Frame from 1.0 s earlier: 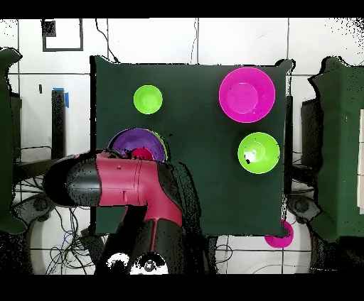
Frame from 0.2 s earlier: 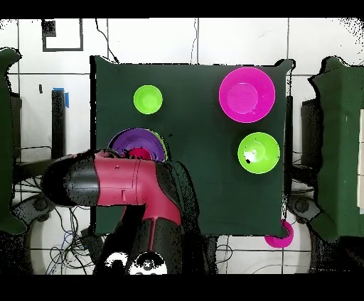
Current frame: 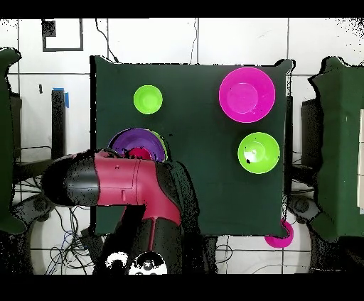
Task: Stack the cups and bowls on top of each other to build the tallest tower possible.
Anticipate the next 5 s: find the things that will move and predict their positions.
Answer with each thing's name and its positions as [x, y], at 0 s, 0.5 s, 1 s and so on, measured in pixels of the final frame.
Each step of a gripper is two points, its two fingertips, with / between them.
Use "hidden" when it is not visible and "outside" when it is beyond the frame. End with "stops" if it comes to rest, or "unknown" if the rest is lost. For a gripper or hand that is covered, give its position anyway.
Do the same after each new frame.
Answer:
gripper: [128, 155]/[128, 155] [129, 156]/[129, 156] [130, 156]/[130, 156] [129, 155]/[129, 155] [129, 155]/[129, 155] [123, 154]/[136, 157] [123, 155]/[136, 158] [115, 158]/[129, 161] [114, 159]/[129, 162] [157, 138]/[173, 145] [220, 129]/[235, 139]

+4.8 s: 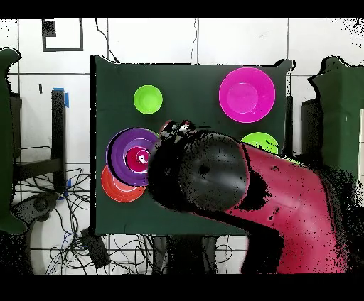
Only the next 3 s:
gripper: [192, 130]/[207, 139] [230, 129]/[246, 138] [227, 126]/[242, 134] [224, 116]/[239, 122] [224, 118]/[238, 124] [220, 126]/[233, 131] [224, 129]/[237, 133]

